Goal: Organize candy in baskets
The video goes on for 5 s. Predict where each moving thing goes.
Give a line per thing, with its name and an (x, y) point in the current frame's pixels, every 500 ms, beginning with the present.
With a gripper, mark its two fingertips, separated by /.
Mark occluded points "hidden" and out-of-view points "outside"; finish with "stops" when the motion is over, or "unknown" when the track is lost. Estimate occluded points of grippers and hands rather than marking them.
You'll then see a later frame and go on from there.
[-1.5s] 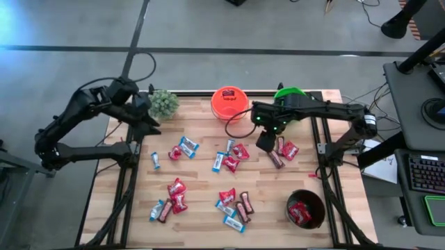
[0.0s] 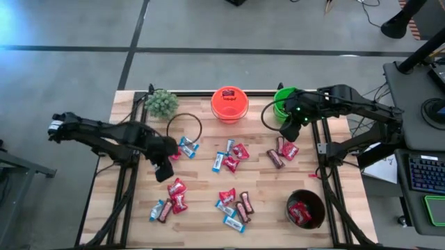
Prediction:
red candy packet: (177, 187) hidden hidden hidden hidden hidden hidden (193, 170) (197, 164) (198, 156) (198, 151)
robot's left gripper: (169, 165)/(172, 173) (169, 179)/(174, 186) (170, 183)/(175, 191) (169, 184)/(174, 192) (171, 186)/(175, 192) (173, 188)/(173, 189) (173, 186)/(173, 186) (183, 174)/(183, 174) (195, 166)/(195, 166) (194, 156)/(194, 156) (194, 154)/(194, 154)
robot's right gripper: (284, 124)/(287, 119) (284, 124)/(288, 119) (284, 125)/(288, 120) (284, 127)/(288, 122) (284, 127)/(288, 122) (284, 127)/(288, 122) (283, 128)/(287, 122) (276, 133)/(279, 128) (269, 139)/(270, 133) (262, 142)/(264, 137) (254, 146)/(257, 138)

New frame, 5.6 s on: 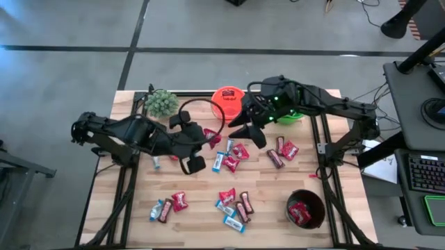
robot's left gripper: (210, 138)/(210, 138) (213, 135)/(213, 135) (213, 135)/(213, 135) (213, 135)/(213, 135) (208, 128)/(210, 134) (198, 127)/(200, 134) (195, 132)/(197, 139) (187, 138)/(188, 145) (183, 137)/(183, 144) stops
robot's right gripper: (230, 136)/(229, 127) (219, 137)/(219, 128) (213, 134)/(213, 130) (213, 133)/(213, 133) (221, 138)/(221, 138) (256, 157)/(256, 157) (278, 177)/(278, 177) (291, 191)/(291, 191) (302, 201)/(302, 201) (304, 202)/(305, 202) (301, 210)/(304, 207)

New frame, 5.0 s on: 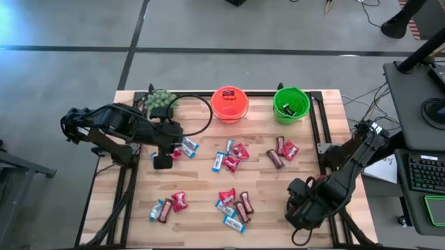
brown candy bar: (247, 203) (247, 203) (247, 203) (247, 203) hidden hidden hidden hidden hidden hidden (264, 111)
robot's left gripper: (182, 138)/(182, 145) (180, 138)/(180, 145) (180, 138)/(180, 145) (180, 138)/(180, 145) (180, 138)/(180, 145) (180, 141)/(180, 148) (180, 141)/(180, 147) (180, 140)/(180, 147) (178, 140)/(178, 147) (179, 132)/(178, 139) (174, 102)/(175, 109)
robot's right gripper: (301, 210)/(304, 207) (286, 203)/(292, 197) (259, 192)/(264, 185) (249, 196)/(255, 188) (245, 202)/(250, 195) (245, 203)/(251, 197) (245, 205)/(251, 199) (248, 203)/(249, 202) (244, 202)/(244, 202) (253, 173)/(253, 173) (258, 131)/(258, 131)

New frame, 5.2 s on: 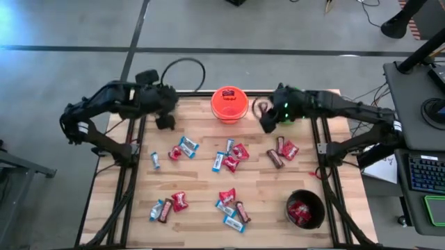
brown candy bar: (264, 111) (278, 90) (284, 80) (289, 83) (297, 94) (290, 106) hidden hidden hidden hidden hidden
robot's left gripper: (169, 91)/(171, 98) (159, 74)/(162, 80) (162, 66)/(166, 71) (163, 55)/(167, 59) (169, 60)/(174, 65) (172, 62)/(177, 68) (172, 69)/(177, 76) (176, 83)/(179, 89) (176, 93)/(179, 99) (178, 102)/(180, 110) (182, 123)/(181, 131)
robot's right gripper: (263, 114)/(264, 114) (276, 97)/(276, 97) (283, 85)/(283, 85) (284, 81)/(284, 81) (294, 93)/(295, 93) (295, 96)/(299, 94) (290, 98)/(297, 96) (282, 108)/(287, 106) (276, 118)/(283, 115) (269, 126)/(276, 122) (267, 129)/(273, 125)

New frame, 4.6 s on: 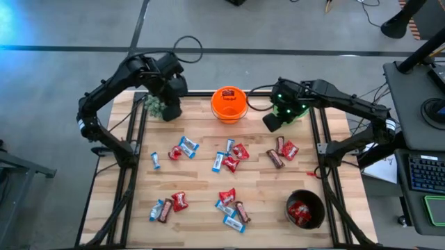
red candy packet: (231, 164) (231, 164) (231, 164) (231, 164) (231, 164) (231, 164) (231, 164) (231, 163) (233, 161) (237, 158) (239, 149)
robot's left gripper: (180, 105)/(182, 114) (181, 128)/(180, 136) (197, 142)/(194, 150) (213, 145)/(210, 153) (223, 144)/(220, 152) (226, 157)/(222, 165) (231, 161)/(227, 168) (231, 160)/(227, 168) (230, 162)/(229, 165) (230, 161)/(230, 161) (242, 154)/(242, 154)
robot's right gripper: (268, 126)/(275, 122) (267, 130)/(273, 126) (266, 133)/(273, 129) (265, 132)/(272, 129) (265, 132)/(272, 129) (266, 132)/(273, 128) (271, 121)/(278, 118) (272, 121)/(279, 118) (272, 121)/(279, 118) (273, 121)/(280, 118) (280, 116)/(287, 114)

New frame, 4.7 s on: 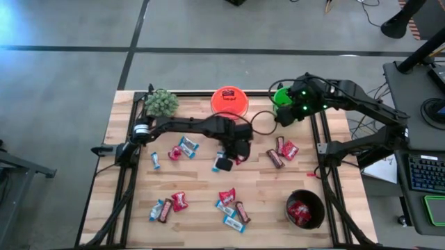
red candy packet: (238, 156) (240, 144) (242, 133) (246, 122) (255, 114) (263, 105) (265, 102) (266, 100) (265, 100) (266, 103) (270, 108)
robot's left gripper: (236, 158)/(236, 158) (243, 150)/(243, 150) (238, 133)/(238, 133) (246, 122)/(246, 122) (253, 114)/(253, 114) (261, 104)/(261, 104) (261, 102)/(261, 102) (262, 101)/(262, 101) (262, 98)/(262, 98) (260, 100)/(260, 101) (247, 100)/(247, 108)
robot's right gripper: (276, 120)/(282, 117) (281, 116)/(287, 114) (280, 109)/(285, 106) (281, 109)/(286, 104) (269, 109)/(274, 105) (266, 106)/(272, 102) (261, 102)/(268, 99) (263, 100)/(266, 98) (264, 99)/(264, 99) (264, 102)/(264, 102) (275, 113)/(275, 113)

